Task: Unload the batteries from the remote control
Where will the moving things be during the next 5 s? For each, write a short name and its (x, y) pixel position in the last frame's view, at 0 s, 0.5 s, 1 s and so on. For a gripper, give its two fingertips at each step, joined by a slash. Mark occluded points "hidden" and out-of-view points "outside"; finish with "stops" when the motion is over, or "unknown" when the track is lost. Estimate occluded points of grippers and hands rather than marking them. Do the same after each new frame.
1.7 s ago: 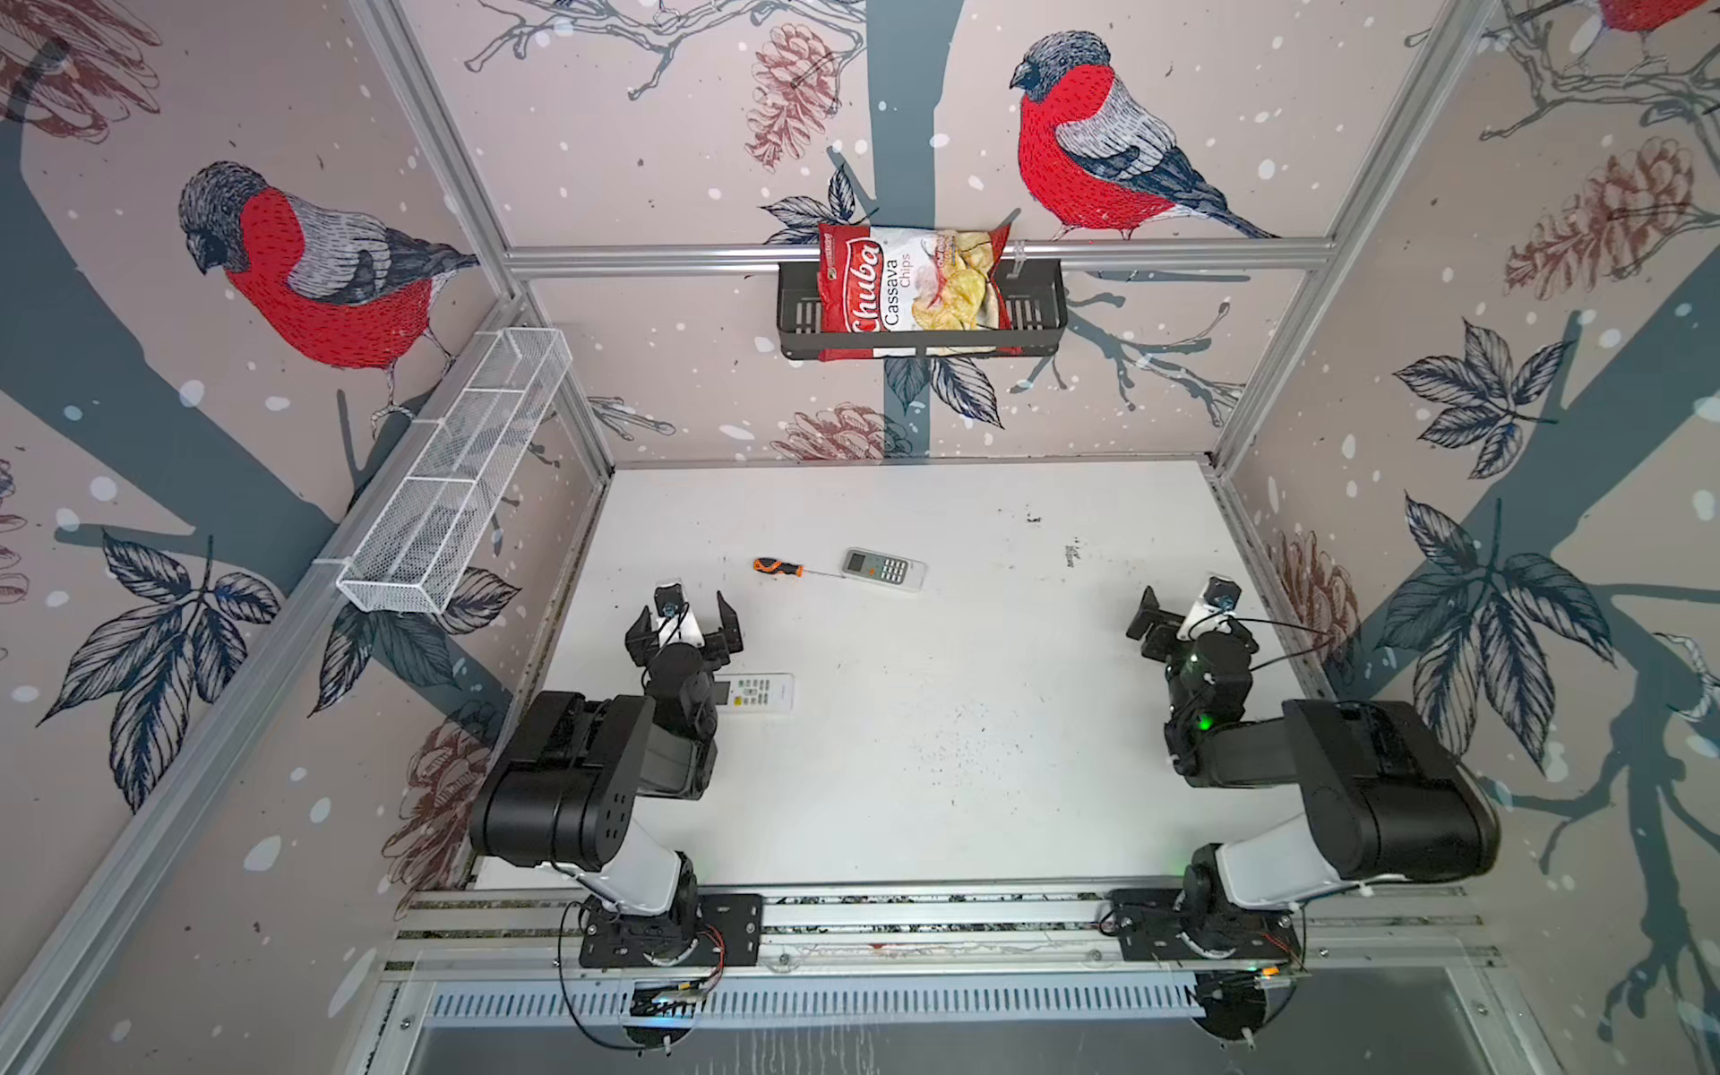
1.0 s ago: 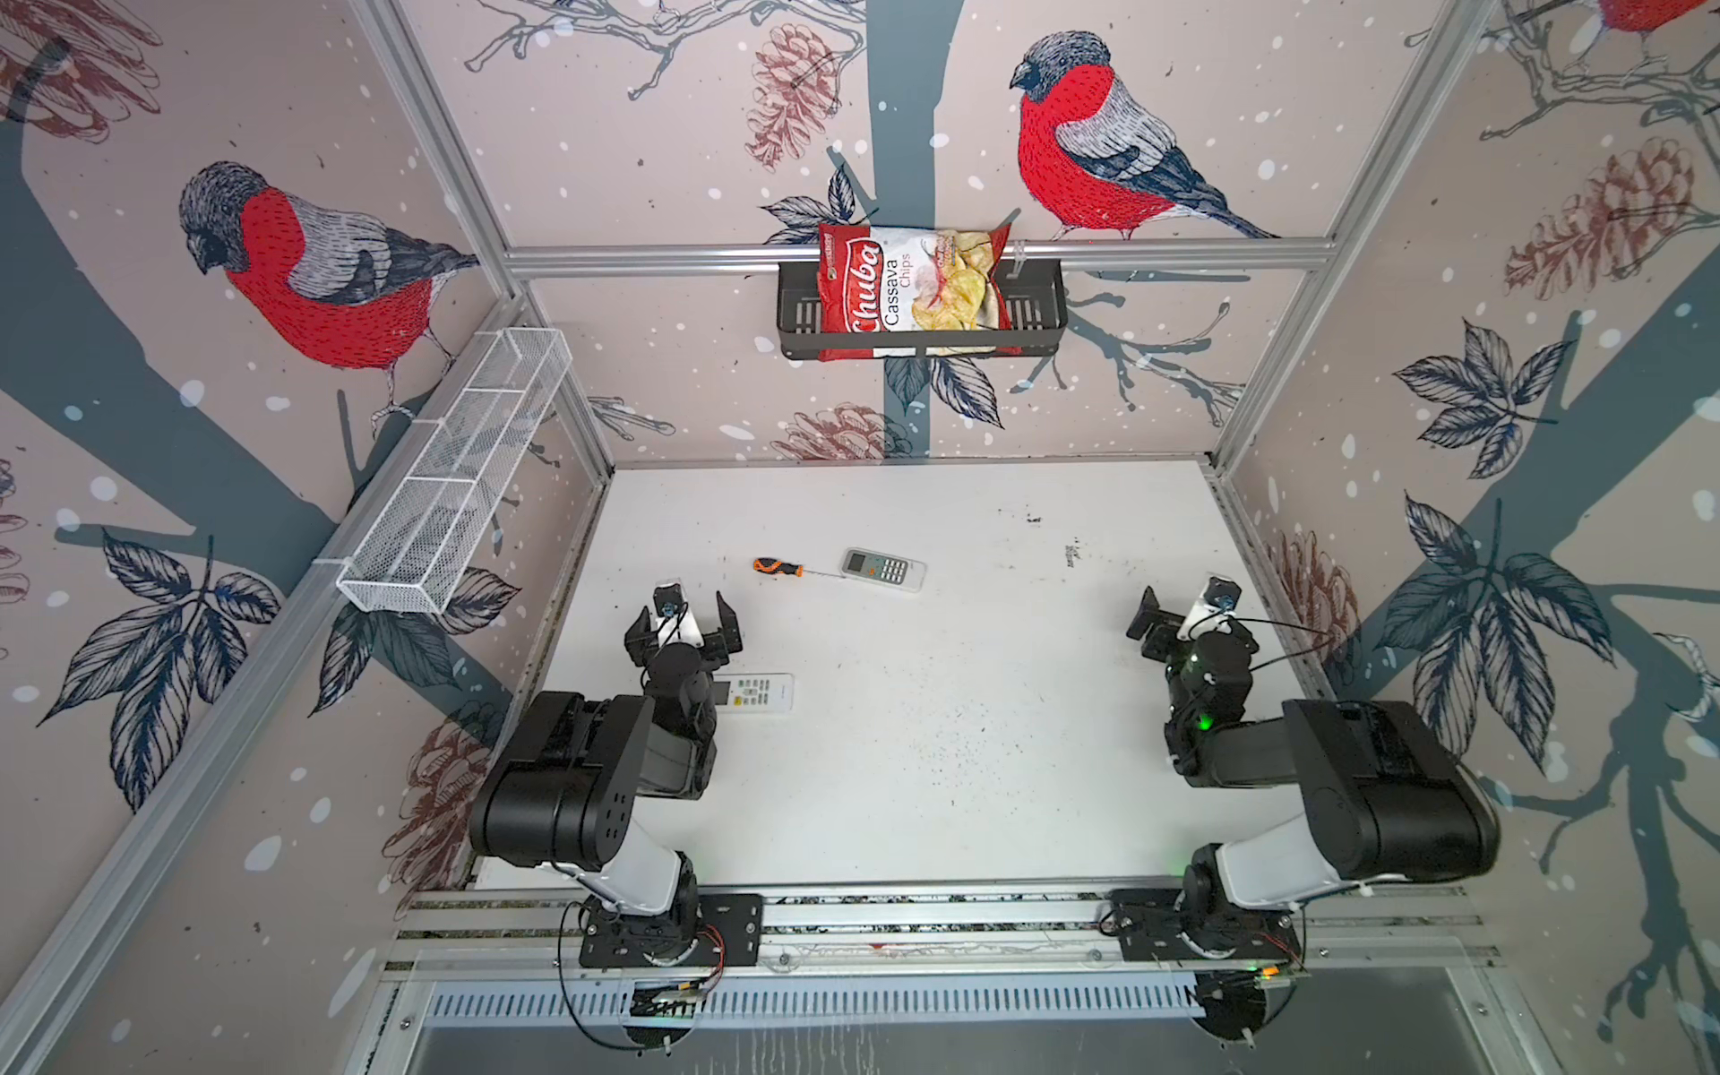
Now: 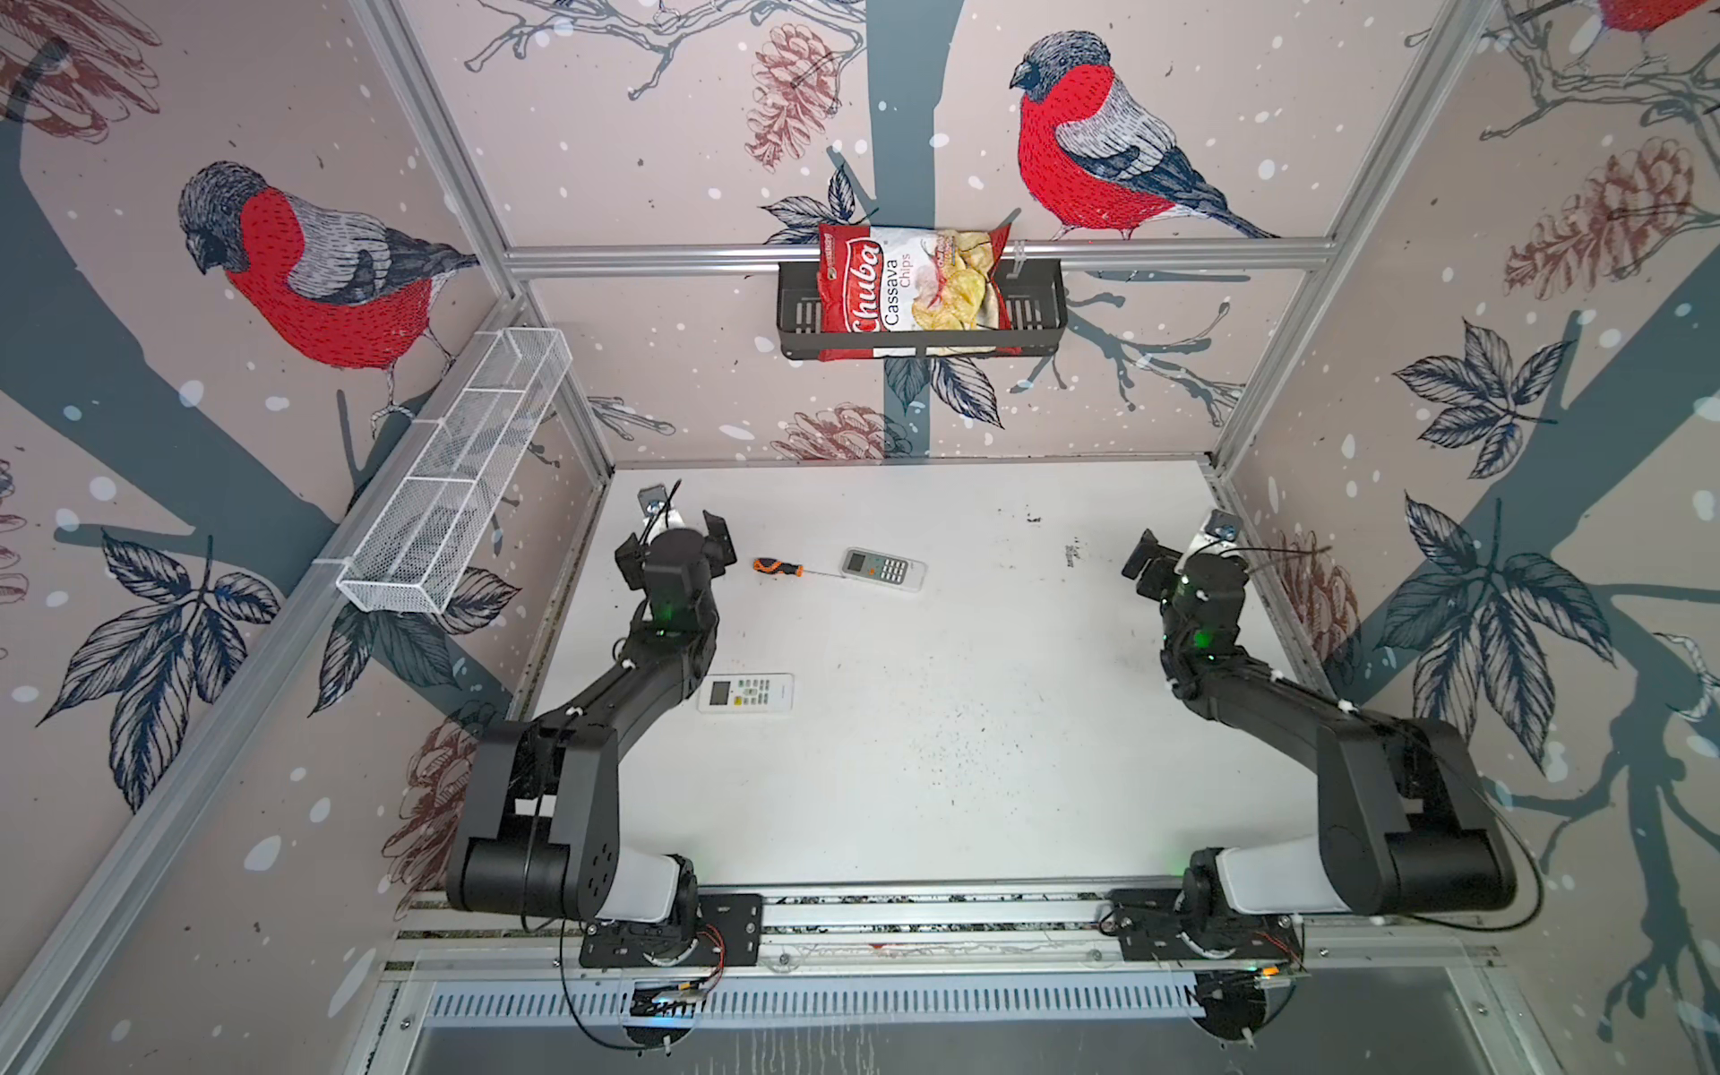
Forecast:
white remote control: (750, 691) (750, 691) (750, 691) (750, 691) (764, 683) (783, 672) (788, 672) (793, 672) (793, 672) (787, 672) (778, 673)
robot's left gripper: (638, 535)/(705, 515) (661, 627)/(706, 579) (693, 721)/(721, 660) (704, 726)/(727, 665) (733, 686)/(758, 634) (744, 635)/(787, 596) (779, 576)/(837, 584) (795, 624)/(842, 667) (804, 647)/(841, 690) (788, 644)/(826, 682) (786, 637)/(823, 669)
robot's right gripper: (1146, 534)/(1212, 557) (1080, 550)/(1143, 567) (1059, 552)/(1121, 568) (1047, 558)/(1109, 570) (1047, 555)/(1109, 567) (1045, 554)/(1108, 565) (1022, 563)/(1084, 565) (1012, 566)/(1072, 564) stops

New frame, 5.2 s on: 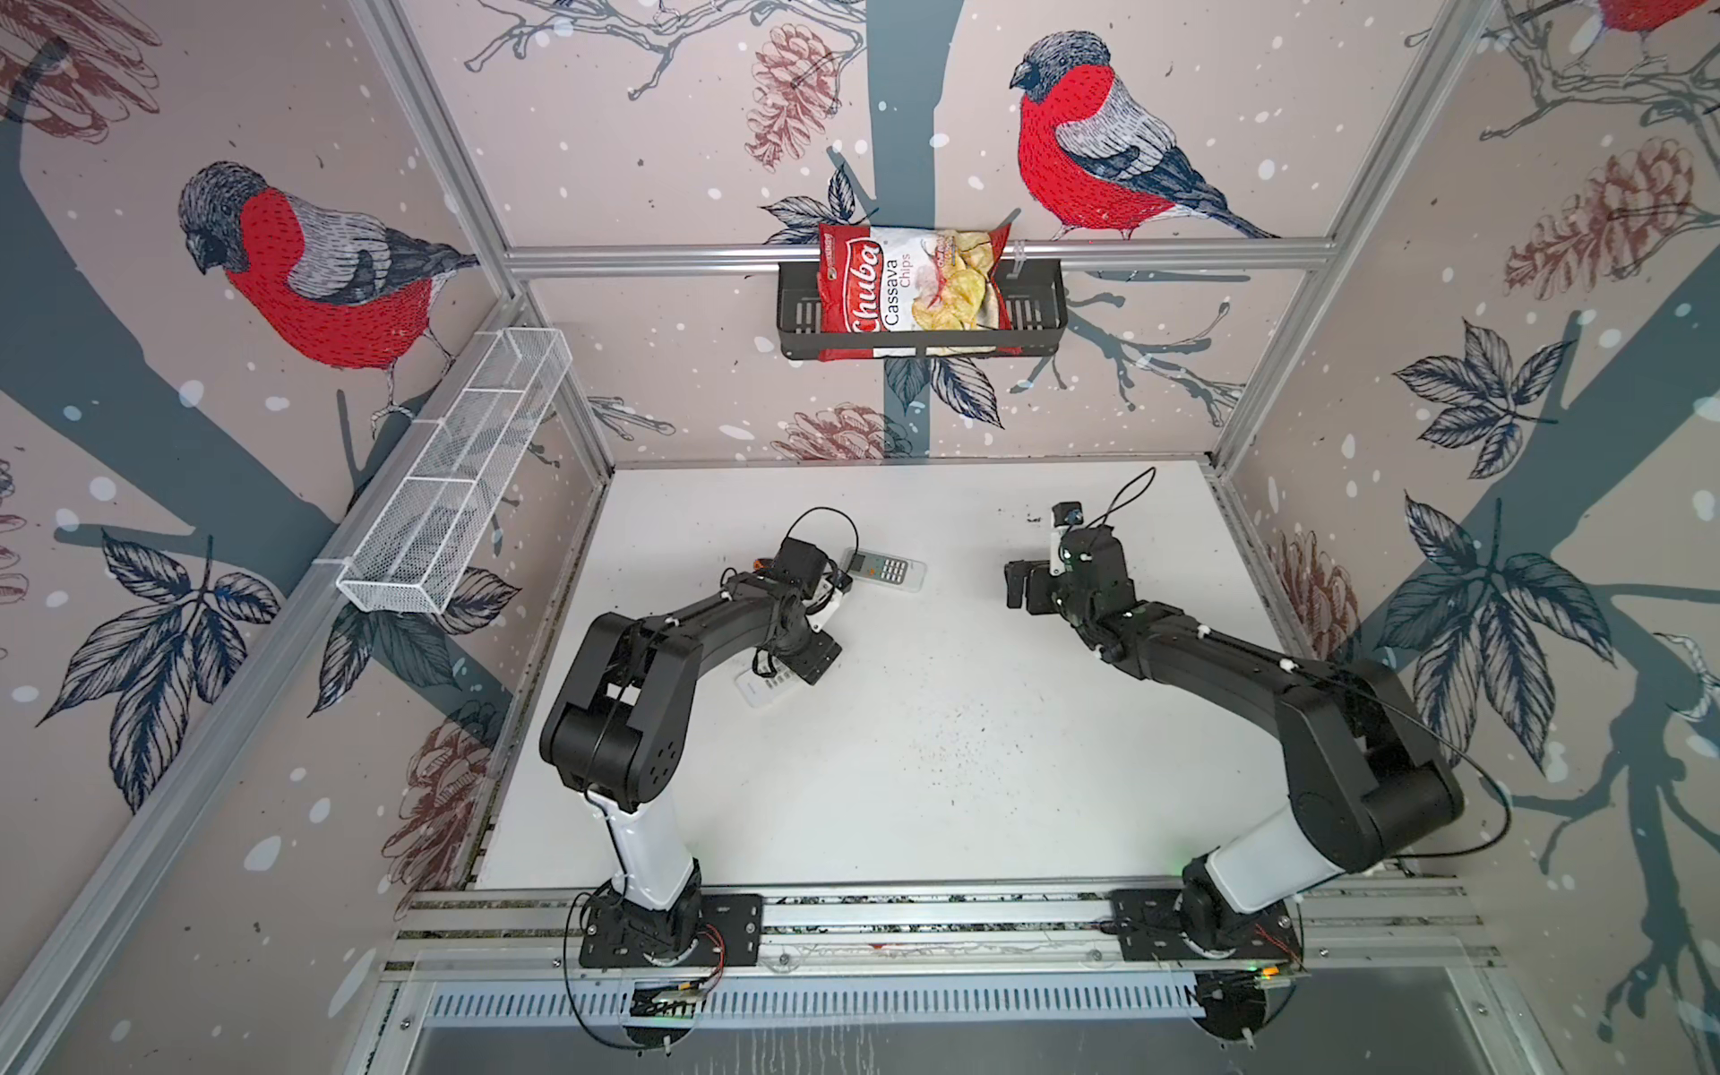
white remote control: (777, 675) (777, 675) (779, 677) (781, 675) (830, 617) (911, 558) (947, 536) (956, 530) (959, 527) (962, 527) (929, 594)
robot's left gripper: (787, 637)/(823, 666) (790, 640)/(824, 665) (783, 646)/(817, 671) (792, 647)/(815, 663) (830, 574)/(857, 591) (919, 510)/(936, 530) (959, 497)/(964, 521) (964, 489)/(964, 515) (969, 489)/(968, 514) (972, 486)/(971, 515) (882, 441)/(917, 483)
robot's right gripper: (1007, 568)/(1067, 565) (1007, 566)/(1068, 563) (1003, 568)/(1063, 564) (1004, 567)/(1064, 564) (1026, 562)/(1080, 557) (1005, 581)/(1032, 542) (966, 570)/(981, 522) (947, 553)/(961, 506) (946, 544)/(951, 514) (952, 541)/(957, 516) (930, 570)/(944, 549)

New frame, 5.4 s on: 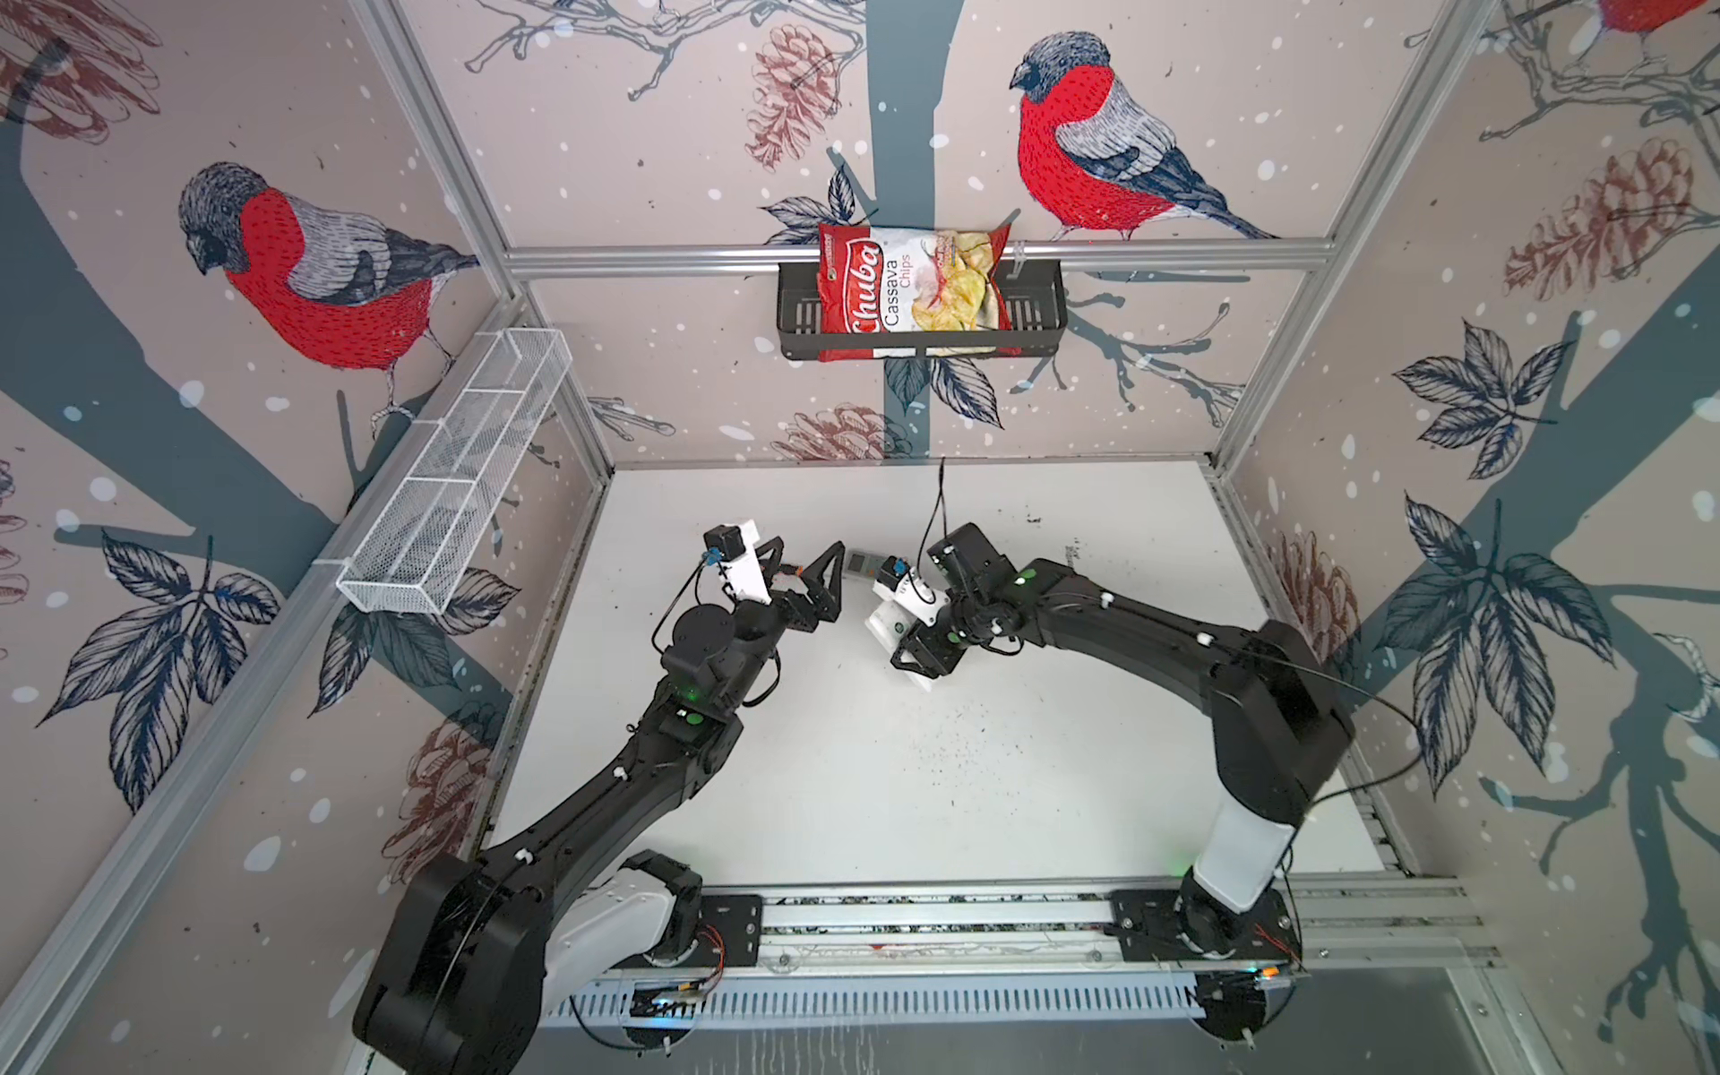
white remote control: (903, 648) (891, 688) (887, 704) (888, 707) (891, 710) (894, 712) (895, 712) (895, 711) (894, 706) (894, 697) (898, 688)
robot's left gripper: (781, 540)/(839, 545) (734, 606)/(795, 603) (740, 615)/(801, 611) (768, 610)/(829, 611) (838, 569)/(899, 592) (847, 635)/(887, 683) (854, 676)/(890, 721) (857, 706)/(889, 751) (857, 706)/(881, 739) (858, 696)/(879, 725) (865, 687)/(886, 718)
robot's right gripper: (895, 661)/(913, 637) (890, 725)/(907, 696) (885, 732)/(908, 690) (931, 723)/(960, 686) (947, 656)/(985, 631) (991, 638)/(1028, 623) (986, 641)/(1019, 626) (986, 642)/(1019, 626) (986, 642)/(1017, 626) (990, 633)/(1018, 630) (939, 656)/(965, 649)

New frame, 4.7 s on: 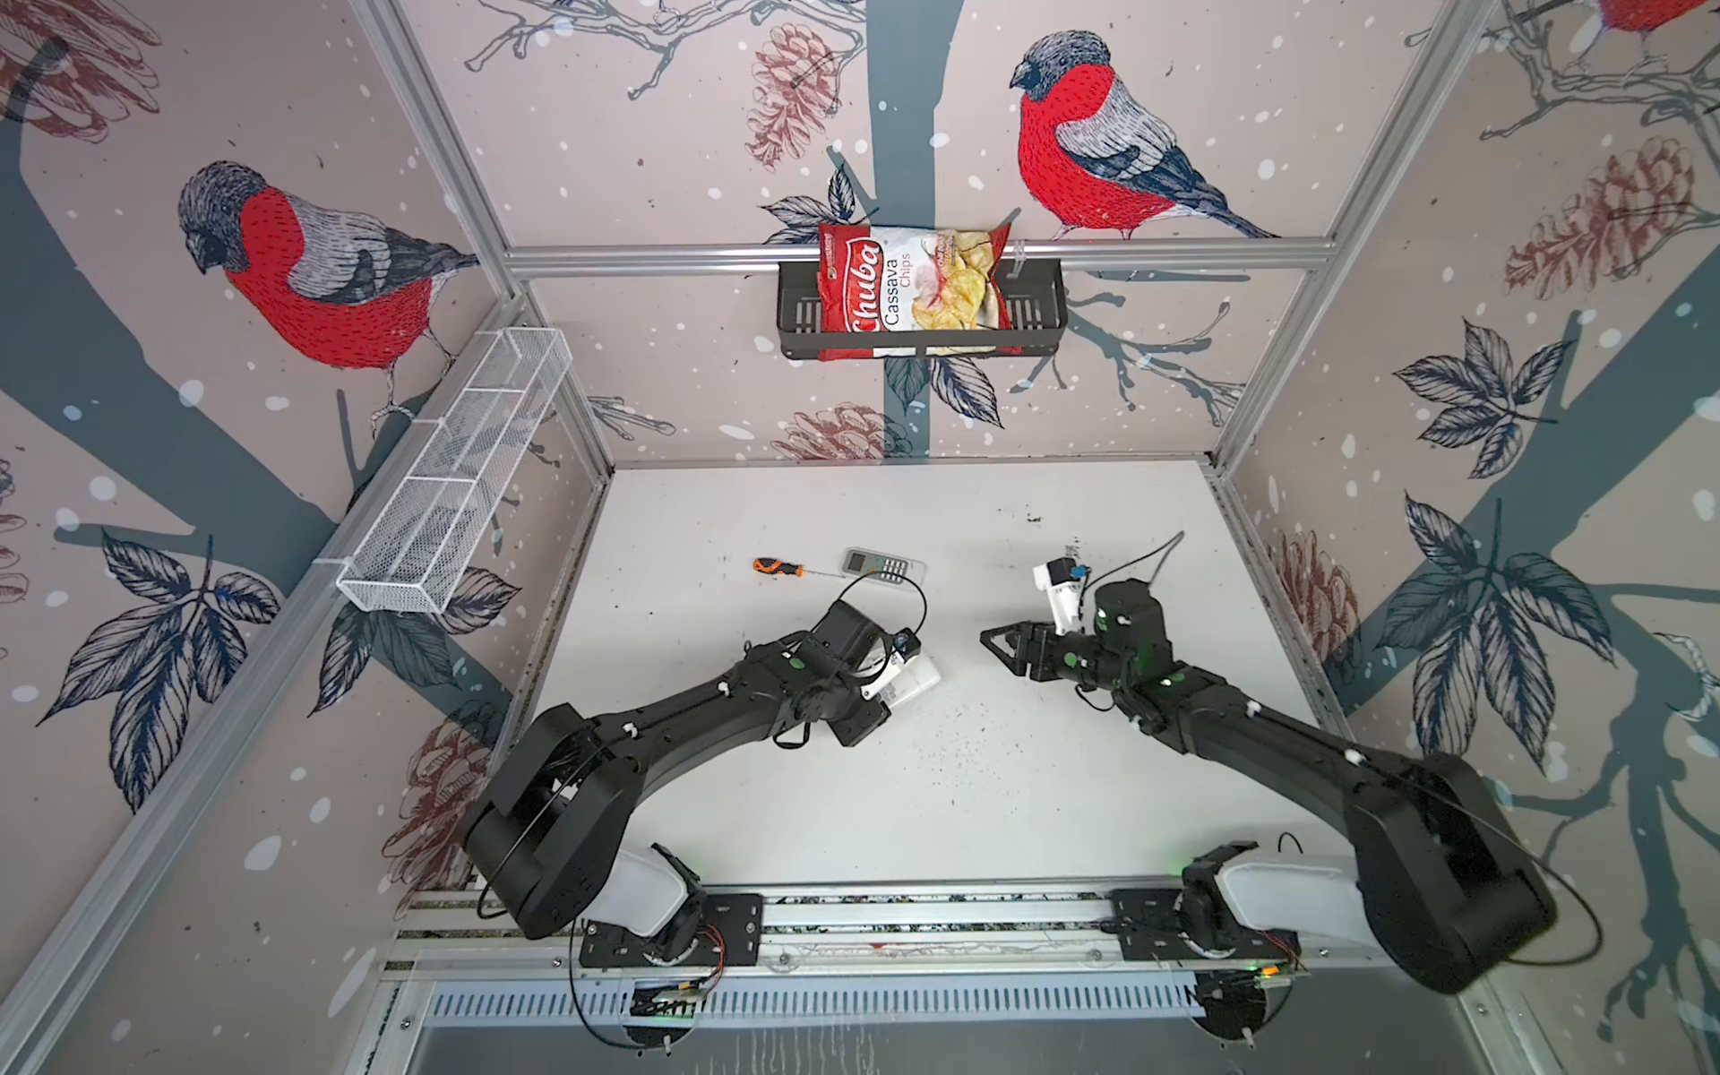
robot's right gripper: (980, 637)/(1003, 636) (928, 668)/(954, 660) (918, 673)/(937, 666) (922, 666)/(934, 662) (931, 660)/(942, 656) (931, 664)/(940, 661) (929, 662)/(936, 660) stops

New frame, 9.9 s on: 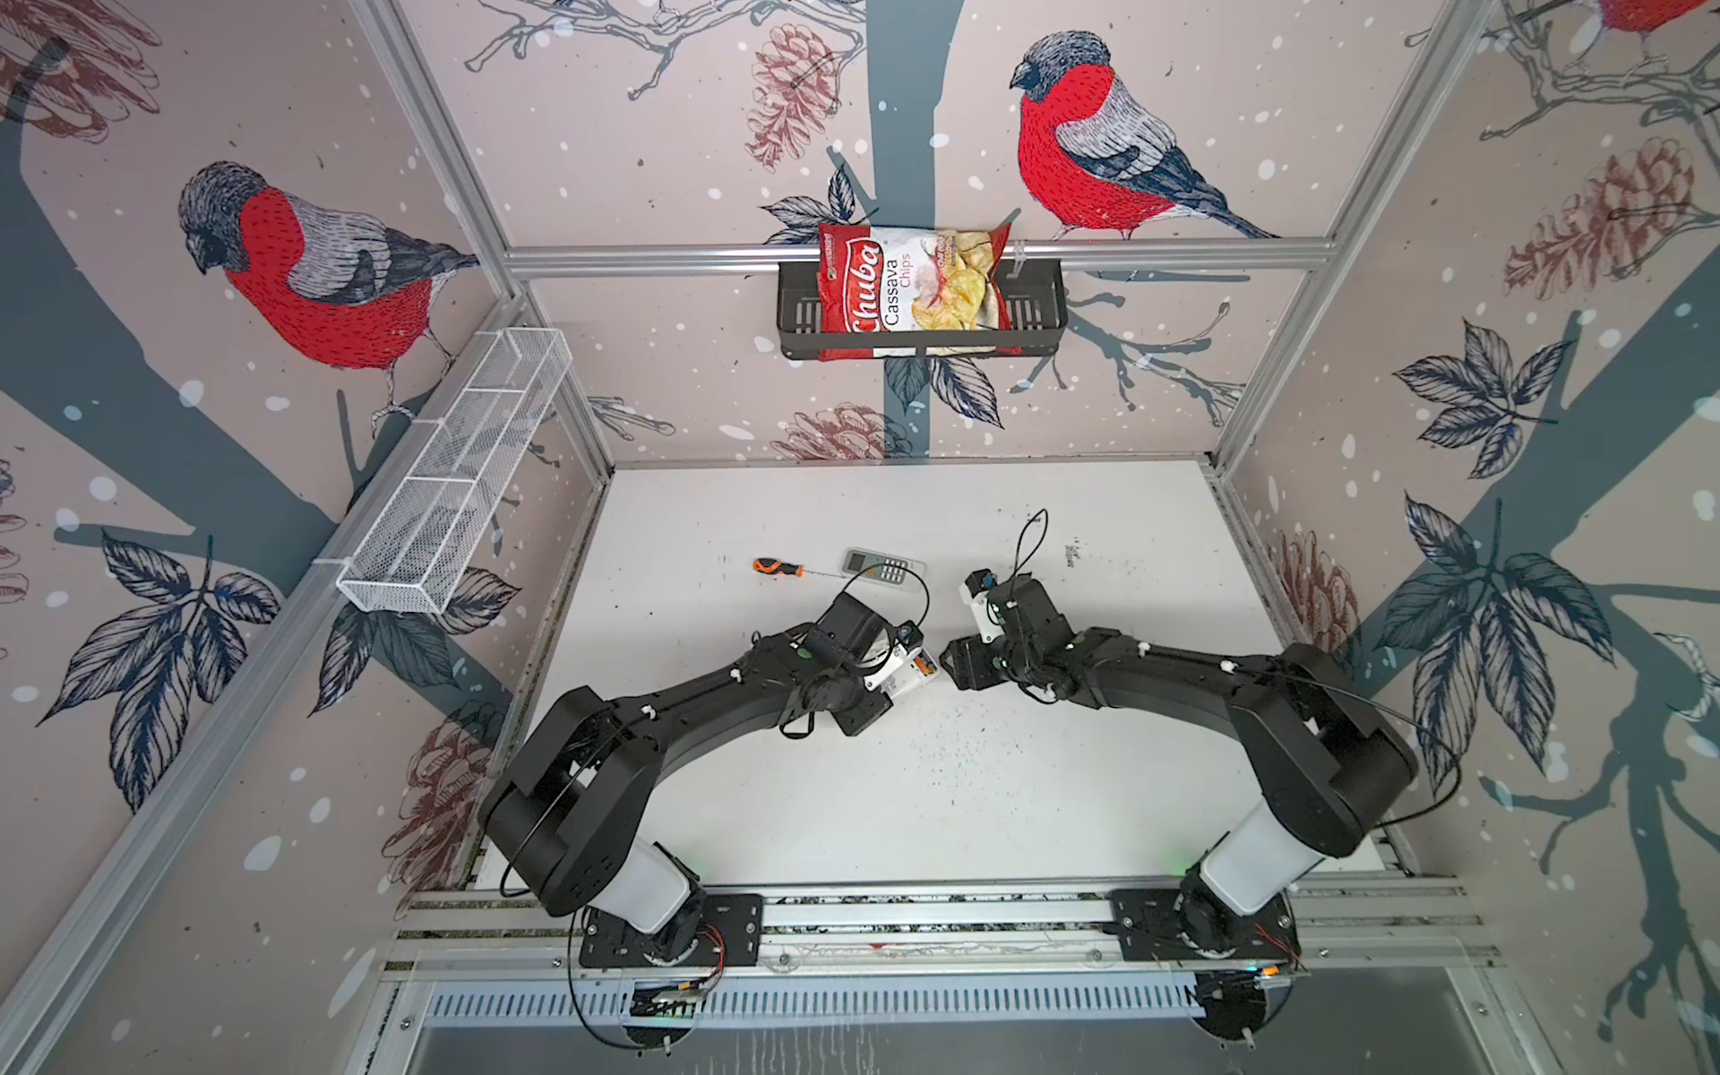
orange-handled screwdriver: (793, 570) (793, 570) (793, 570) (793, 570) (793, 570) (793, 570) (793, 570) (793, 595) (797, 624) (805, 639) (811, 644)
robot's left gripper: (861, 680)/(882, 709) (856, 687)/(876, 715) (842, 676)/(869, 712) (811, 649)/(849, 692) (741, 549)/(806, 558) (741, 517)/(778, 514) (760, 538)/(777, 539) (758, 569)/(773, 570) (768, 591)/(793, 593) (807, 604)/(833, 613) (829, 627)/(842, 633)
robot's right gripper: (941, 660)/(978, 649) (969, 643)/(1008, 637) stops

